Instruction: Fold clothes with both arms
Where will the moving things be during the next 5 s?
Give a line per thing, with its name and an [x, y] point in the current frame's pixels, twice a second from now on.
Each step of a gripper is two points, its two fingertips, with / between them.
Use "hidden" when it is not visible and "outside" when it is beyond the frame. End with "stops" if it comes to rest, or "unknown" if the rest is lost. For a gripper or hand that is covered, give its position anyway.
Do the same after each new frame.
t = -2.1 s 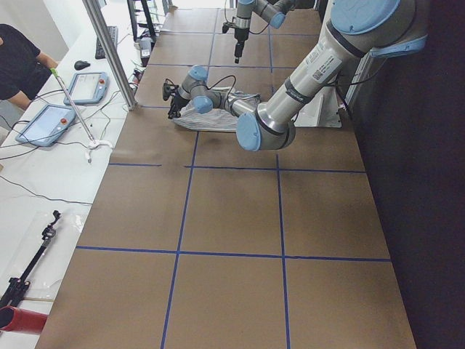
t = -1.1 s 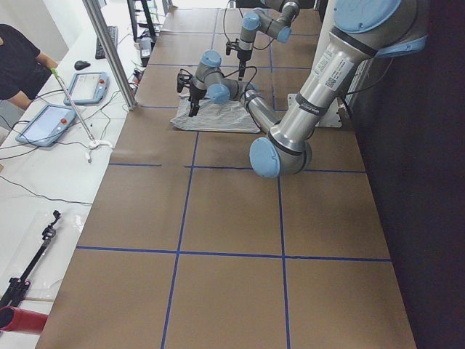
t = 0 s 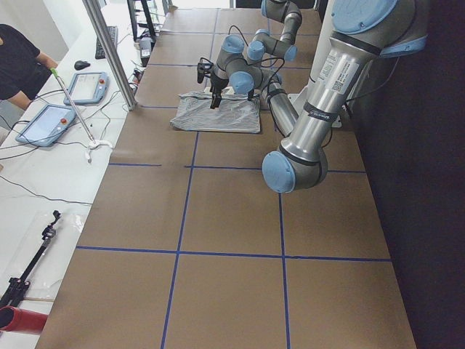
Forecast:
robot's right gripper: [250, 100]/[249, 88] [251, 99]/[250, 87] [249, 95]/[248, 83] [246, 83]/[244, 71] [236, 90]/[234, 78] [233, 96]/[230, 84] [235, 97]/[232, 85] [231, 91]/[229, 79] [223, 77]/[221, 66] [205, 88]/[203, 76] [202, 96]/[200, 84]

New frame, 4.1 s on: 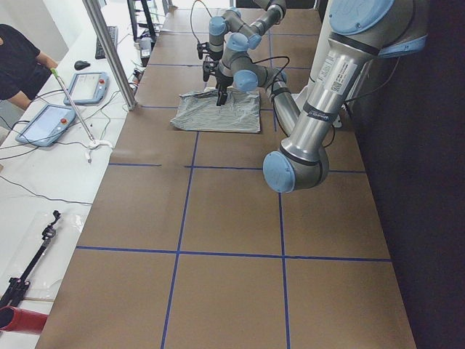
robot's right gripper: [218, 77]/[216, 66] [202, 92]/[200, 80] [203, 97]/[201, 84] [206, 97]/[203, 85] [204, 93]/[201, 81] [197, 78]/[194, 67] [191, 76]/[188, 65] [196, 86]/[193, 75] [196, 93]/[193, 82] [193, 94]/[191, 83] [191, 87]/[188, 77]

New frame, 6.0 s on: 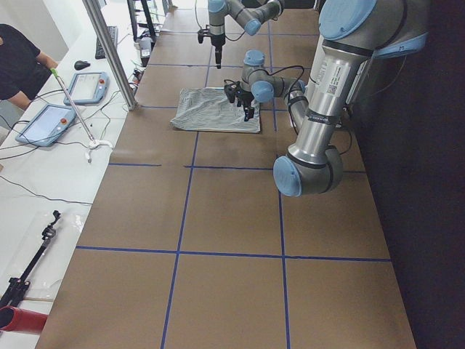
robot's left gripper: [246, 121]/[239, 108] [257, 129]/[248, 118] [259, 133]/[250, 123] [261, 134]/[251, 124] [260, 134]/[252, 126] [259, 134]/[253, 127] [258, 131]/[257, 131] [260, 131]/[260, 131] [261, 128]/[261, 127] [258, 127]/[258, 127] [256, 127]/[256, 127]
robot's right gripper: [220, 69]/[220, 60] [234, 69]/[236, 60] [236, 70]/[238, 62] [237, 70]/[238, 62] [237, 71]/[238, 62] [237, 71]/[239, 62] [237, 71]/[239, 62] [237, 71]/[239, 62] [238, 72]/[240, 64] [246, 83]/[251, 75] [249, 94]/[259, 87]

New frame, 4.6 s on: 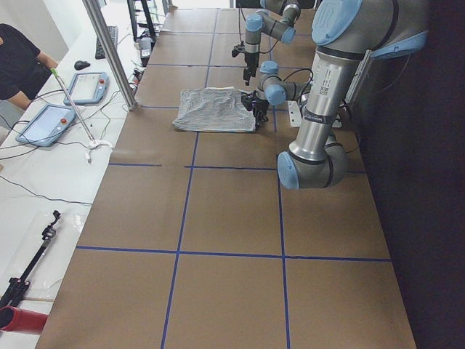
grey striped garment: [217, 111] [217, 111] [217, 111] [217, 111] [217, 111] [217, 110] [218, 110] [220, 110] [225, 111] stops
robot's left gripper: [258, 127]/[257, 127] [256, 127]/[256, 127] [256, 126]/[256, 126] [257, 125]/[257, 124] [257, 124]/[257, 124] [257, 124]/[257, 124] [257, 124]/[257, 124] [257, 123]/[257, 123] [268, 118]/[267, 118] [275, 119]/[275, 119] [267, 117]/[267, 117]
robot's right gripper: [247, 85]/[253, 77] [248, 95]/[259, 89] [248, 101]/[260, 95] [249, 101]/[262, 95] [251, 102]/[263, 95] [253, 102]/[261, 98] [256, 101]/[258, 99] [256, 98]/[257, 98] [259, 96]/[260, 96] [266, 96]/[266, 95] [258, 94]/[259, 94]

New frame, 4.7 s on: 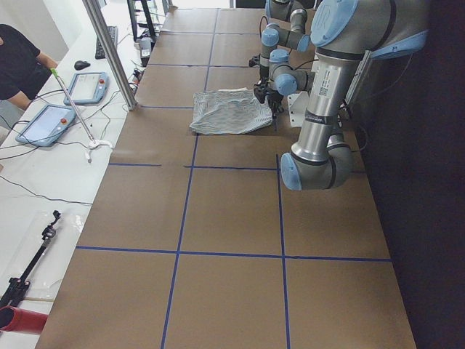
grey striped garment: [230, 112] [226, 113] [221, 113] [217, 114] stops
robot's left gripper: [274, 119]/[274, 118] [262, 117]/[262, 117] [253, 116]/[252, 116] [216, 117]/[215, 116] [184, 132]/[180, 124] [186, 133]/[180, 119] stops
robot's right gripper: [265, 96]/[265, 95] [254, 93]/[255, 93] [243, 94]/[243, 94] [213, 95]/[214, 94] [185, 93]/[193, 89] [185, 89]/[195, 83] [203, 98]/[208, 87] [210, 99]/[210, 86] [211, 99]/[210, 86] [211, 100]/[210, 87] [215, 101]/[214, 88]

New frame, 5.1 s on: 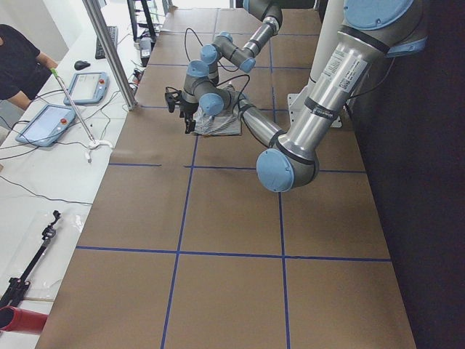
robot's left gripper: [187, 133]/[183, 119] [187, 133]/[183, 118] [188, 127]/[184, 112] [178, 131]/[179, 115] [149, 162]/[160, 146] [159, 206]/[174, 186] [174, 235]/[187, 213] [182, 254]/[194, 230] [186, 256]/[198, 232] stops
robot's right gripper: [215, 101]/[214, 88] [204, 92]/[203, 79] [190, 76]/[189, 63] [185, 42]/[184, 33] [195, 10]/[193, 3] outside outside [229, 3]/outside [227, 5]/[227, 0] stops

